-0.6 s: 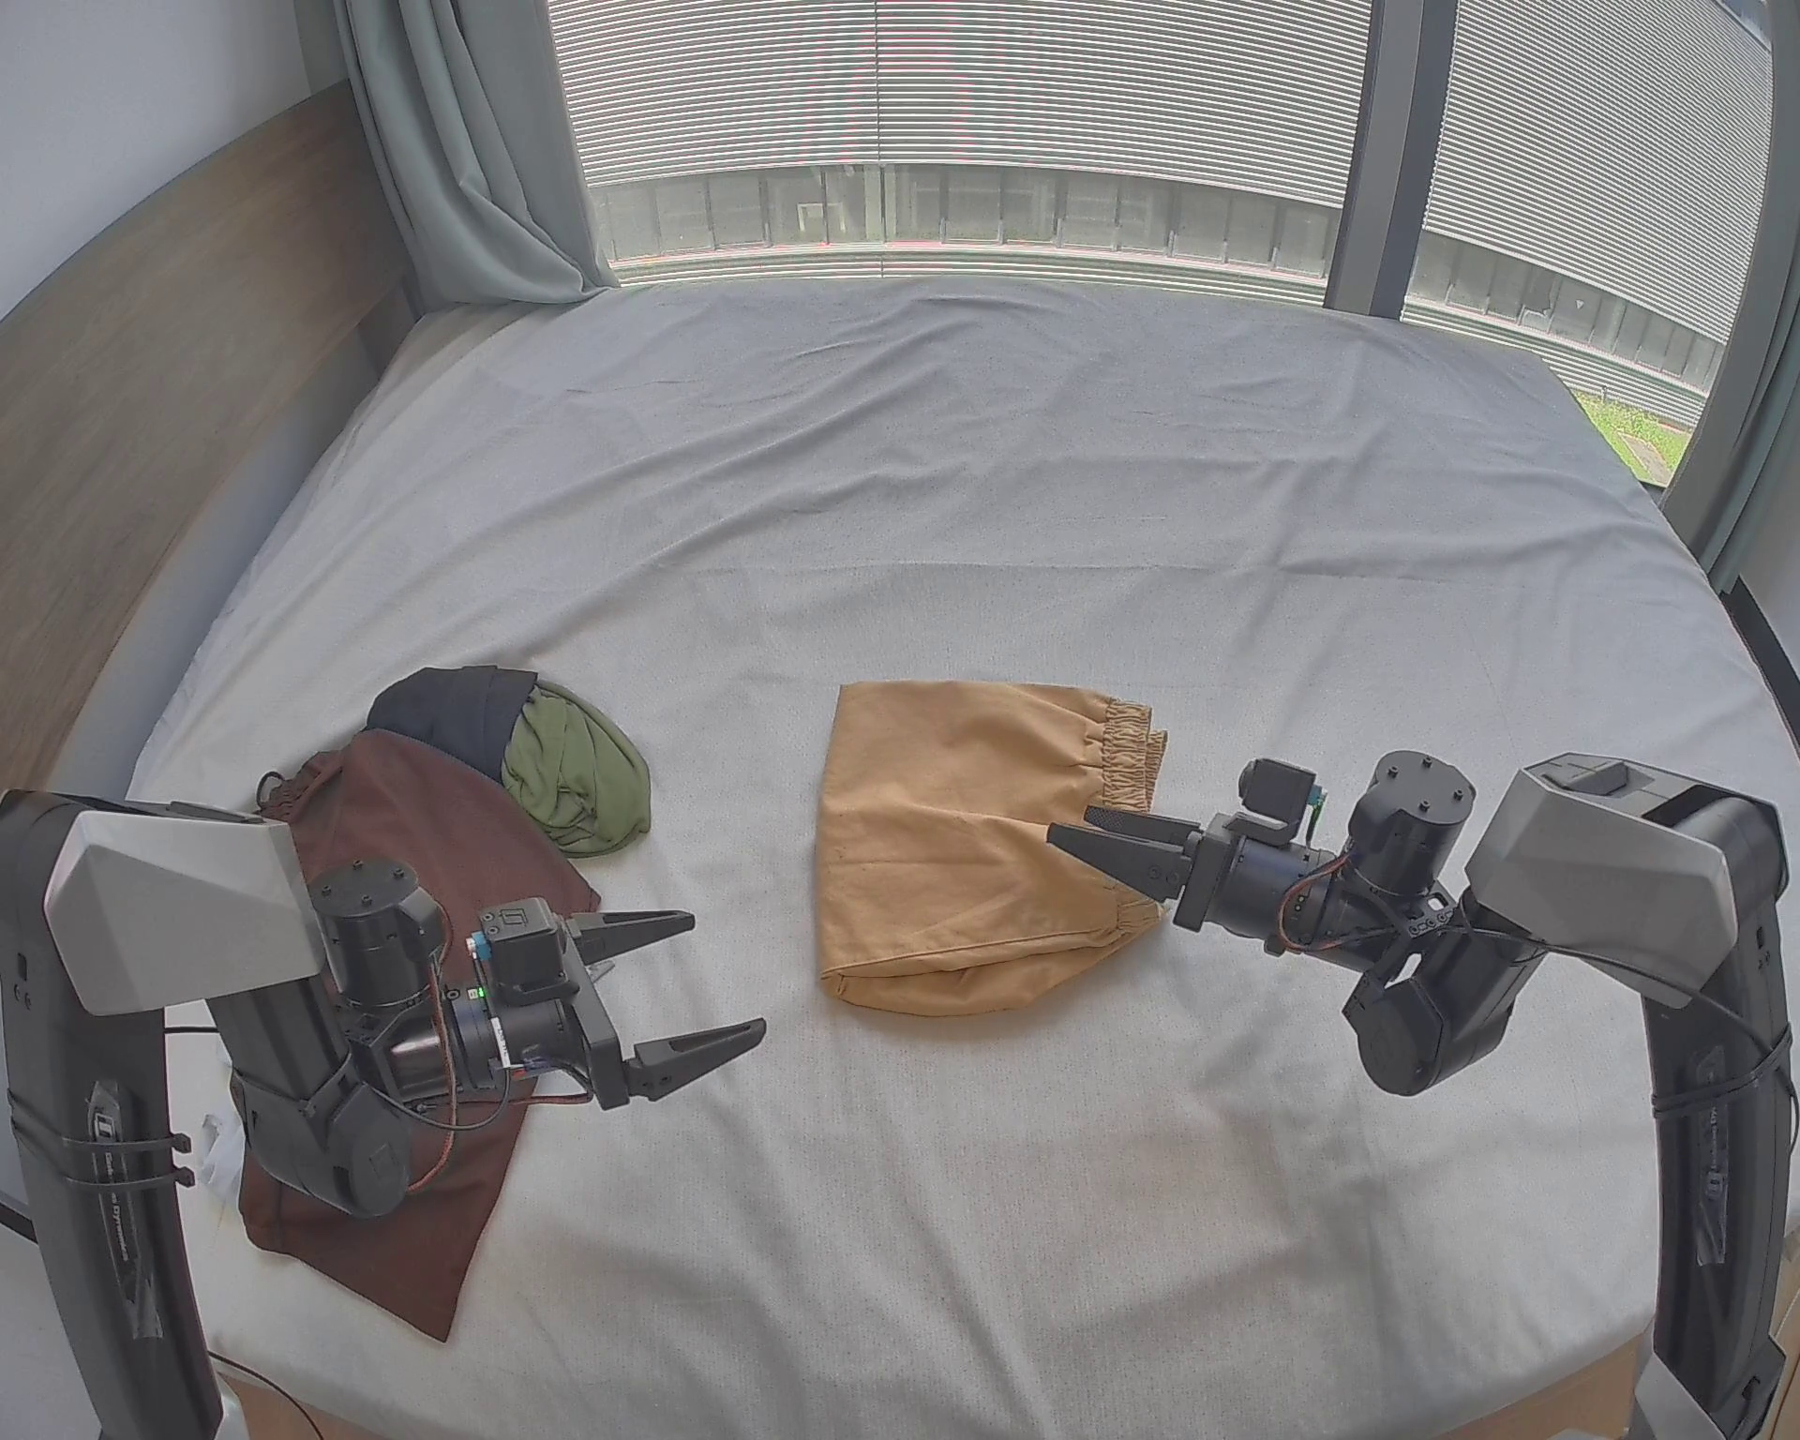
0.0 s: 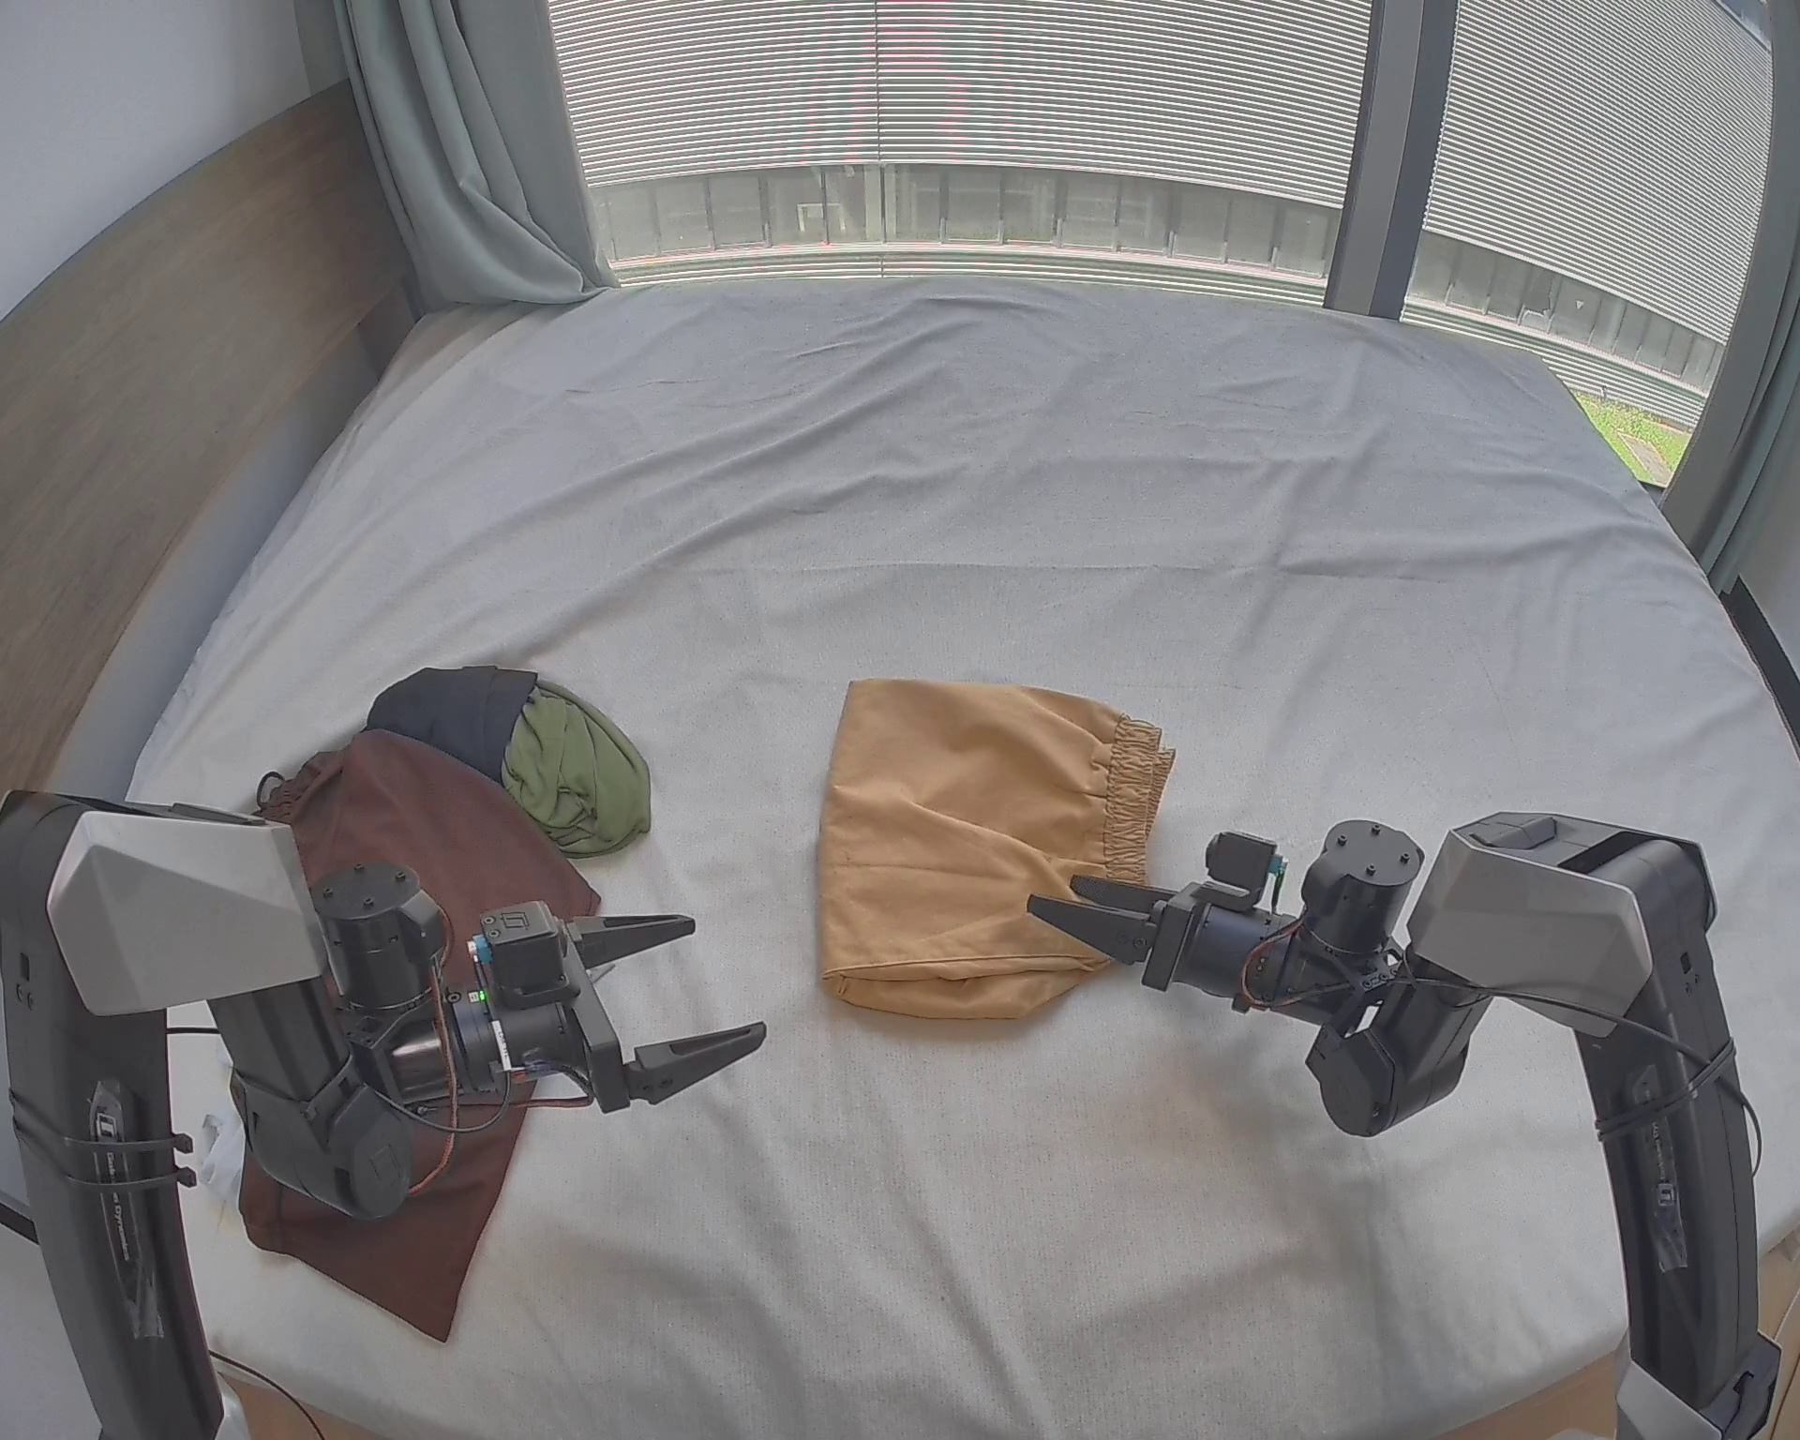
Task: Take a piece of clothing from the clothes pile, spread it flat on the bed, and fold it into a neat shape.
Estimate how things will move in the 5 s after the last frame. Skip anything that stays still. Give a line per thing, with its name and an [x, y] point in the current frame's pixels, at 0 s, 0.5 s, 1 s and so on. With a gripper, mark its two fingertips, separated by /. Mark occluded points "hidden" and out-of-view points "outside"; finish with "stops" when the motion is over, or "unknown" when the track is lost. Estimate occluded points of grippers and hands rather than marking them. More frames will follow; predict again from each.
robot's left gripper: [694, 929]/[761, 1032] [694, 931]/[761, 1033] [694, 932]/[761, 1034] [694, 936]/[761, 1038] [695, 940]/[761, 1041] [693, 924]/[761, 1037] [712, 948]/[779, 1089] [696, 1006]/[760, 1192] [616, 1020]/[682, 1247] [539, 966]/[613, 1220] [494, 995]/[567, 1260]
robot's right gripper: [1035, 898]/[1076, 881] [1038, 884]/[1078, 869] [1063, 723]/[1096, 719] [1081, 763]/[1115, 760] [1078, 800]/[1113, 795] [1072, 779]/[1112, 769] [1109, 942]/[1167, 874] [1195, 999]/[1263, 893] [1351, 1001]/[1411, 885] [1482, 986]/[1532, 843] [1563, 1004]/[1604, 841]

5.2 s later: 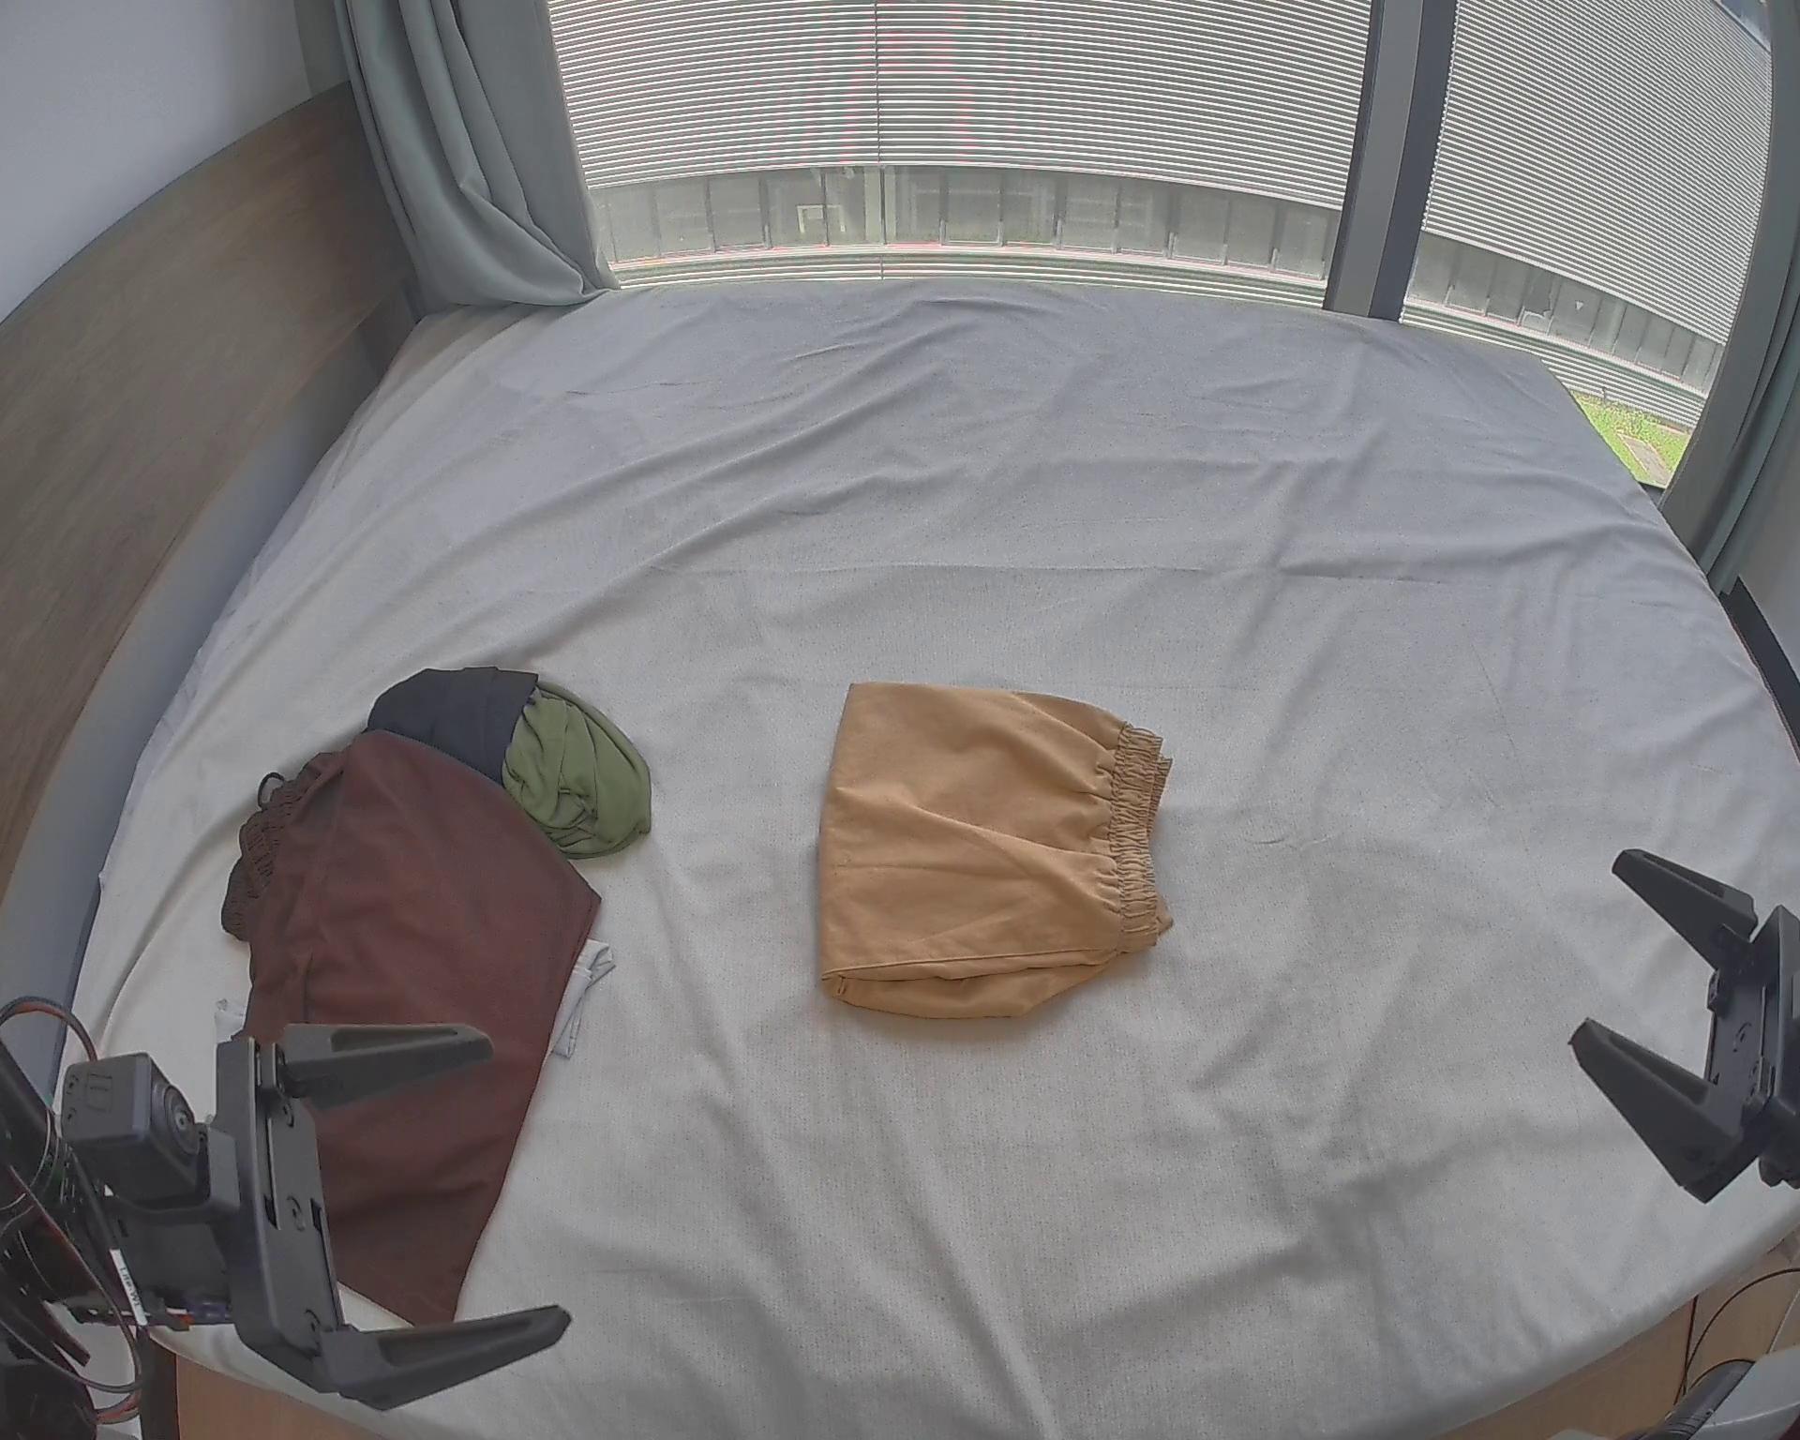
robot's left gripper: [481, 1051]/[552, 1312] [364, 1138]/[456, 1397] [307, 1269]/outside [302, 1376]/outside [187, 1247]/[324, 1426] [122, 1214]/[252, 1308] [114, 1213]/[243, 1298] [107, 1211]/[235, 1290] [109, 1210]/[242, 1296] [107, 1211]/[237, 1291] [82, 1206]/[211, 1278]
robot's right gripper: [1588, 1028]/[1627, 860] [1682, 1151]/[1727, 959] [1714, 1259]/[1783, 1056] [1686, 1311]/[1771, 1131] [1662, 1263]/[1768, 1134] [1697, 1203]/[1792, 1137] stops

